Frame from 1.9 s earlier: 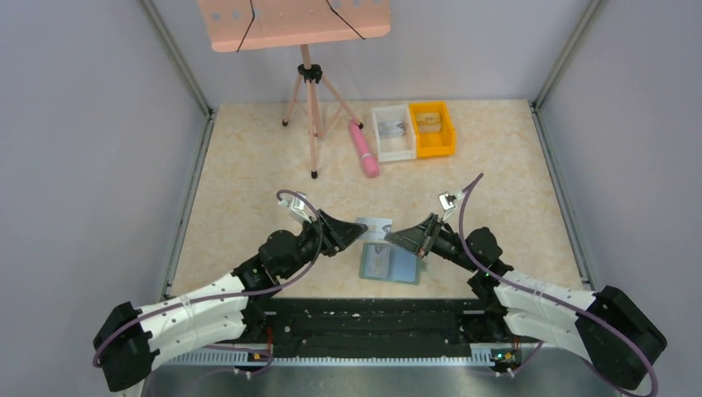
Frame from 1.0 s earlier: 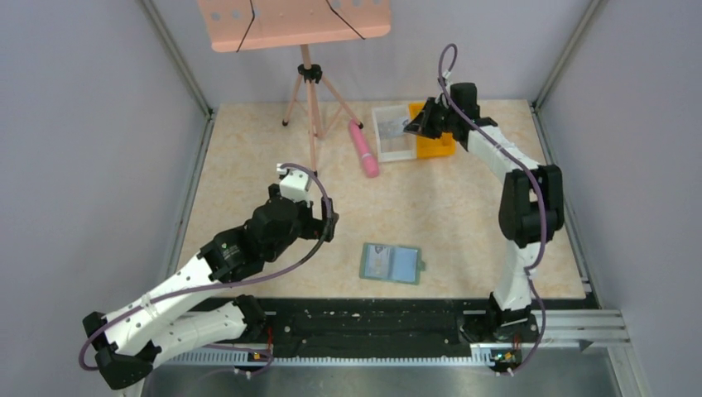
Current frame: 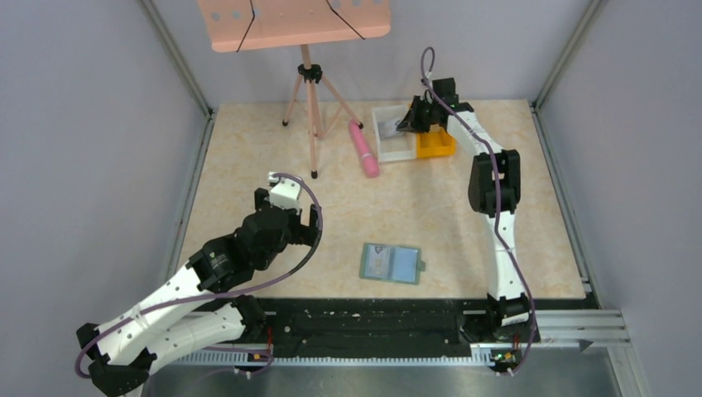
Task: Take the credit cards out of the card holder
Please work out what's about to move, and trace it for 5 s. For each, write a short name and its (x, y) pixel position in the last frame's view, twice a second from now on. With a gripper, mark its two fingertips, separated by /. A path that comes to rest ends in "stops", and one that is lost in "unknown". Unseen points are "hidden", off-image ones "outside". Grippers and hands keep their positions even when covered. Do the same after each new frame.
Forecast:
left gripper: (319, 213)/(318, 229) (319, 213)/(318, 229) (321, 213)/(320, 229) (321, 213)/(320, 229) (322, 213)/(321, 229) (333, 224)/(331, 236) (359, 255)/(354, 265) (364, 260)/(359, 268) (366, 264)/(362, 271) (370, 266)/(366, 272) (371, 268)/(367, 273)
right gripper: (396, 127)/(397, 130) (396, 125)/(397, 128) (395, 120)/(397, 124) (395, 115)/(401, 121) (408, 115)/(414, 121) (395, 176)/(404, 181) (380, 248)/(391, 253) (382, 256)/(393, 261) (384, 259)/(395, 264) stops

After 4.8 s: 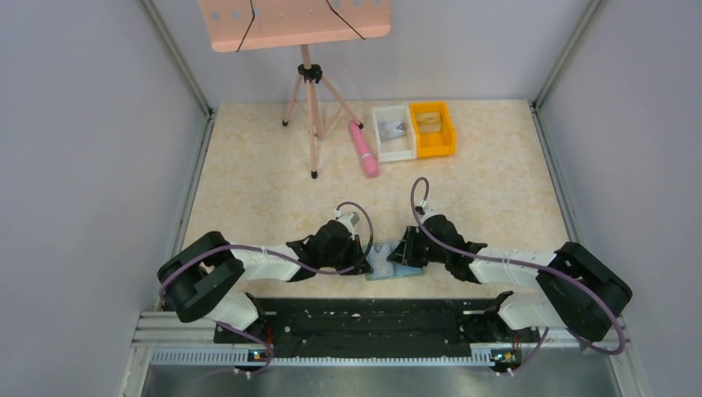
silver credit card: (381, 261) (381, 261) (381, 261) (382, 261) (386, 260) (389, 260) (396, 258) (407, 252) (408, 232) stops
left gripper: (372, 268)/(367, 273) (371, 268)/(367, 273) (369, 266)/(365, 271) (376, 257)/(372, 263) (379, 257)/(374, 262) (380, 259)/(376, 263) (381, 259)/(376, 263) (383, 256)/(379, 260) (397, 236)/(394, 241) stops
right gripper: (387, 258)/(396, 263) (388, 258)/(393, 263) (388, 259)/(392, 262) (389, 260)/(392, 263) (392, 259)/(395, 262) (396, 257)/(398, 261) (402, 256)/(404, 259) (411, 252)/(413, 255) (413, 234)/(414, 237) stops

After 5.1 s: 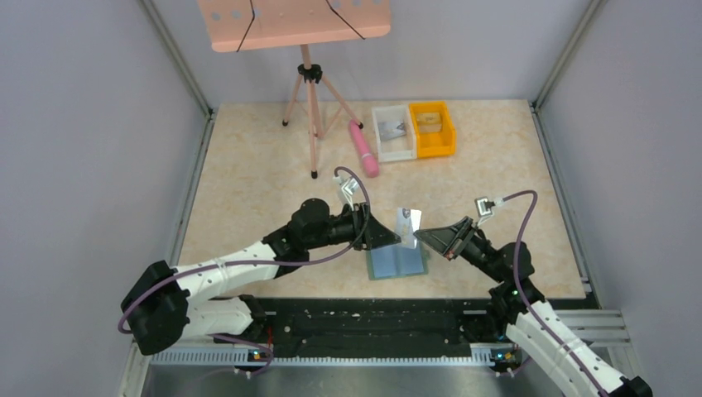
silver credit card: (408, 227) (401, 232) (396, 234) (397, 227) (398, 219) (400, 212) (401, 204) (405, 176) (410, 130) (404, 130) (402, 135)
left gripper: (401, 238)/(399, 242) (395, 242)/(393, 246) (389, 245)/(387, 249) (382, 242)/(379, 246) (374, 240)/(371, 244) (367, 237)/(363, 242) (359, 234)/(355, 239) (346, 229)/(342, 236) (328, 229)/(324, 240) (322, 226)/(318, 238) (320, 225)/(316, 237)
right gripper: (414, 231)/(415, 235) (411, 227)/(415, 233) (409, 222)/(414, 230) (409, 216)/(413, 222) (408, 209)/(412, 215) (408, 202)/(410, 207) (407, 195)/(409, 199) (410, 166)/(412, 170) (416, 121)/(417, 124) (409, 121)/(411, 124) (407, 126)/(409, 130)

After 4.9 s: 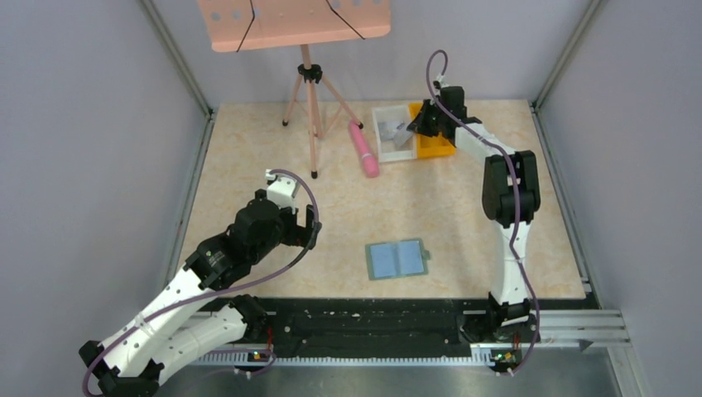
silver credit card: (403, 135) (401, 135) (400, 136) (396, 136) (395, 135) (394, 132) (393, 127) (392, 123) (391, 122) (394, 124) (397, 127)
right gripper: (407, 126)/(409, 129) (406, 127)/(407, 130) (404, 127)/(406, 130) (400, 127)/(403, 130) (400, 126)/(401, 130) (399, 122)/(400, 126) (398, 117)/(400, 121) (396, 114)/(398, 117) (395, 109)/(399, 114) (399, 106)/(404, 112) (403, 120)/(410, 127)

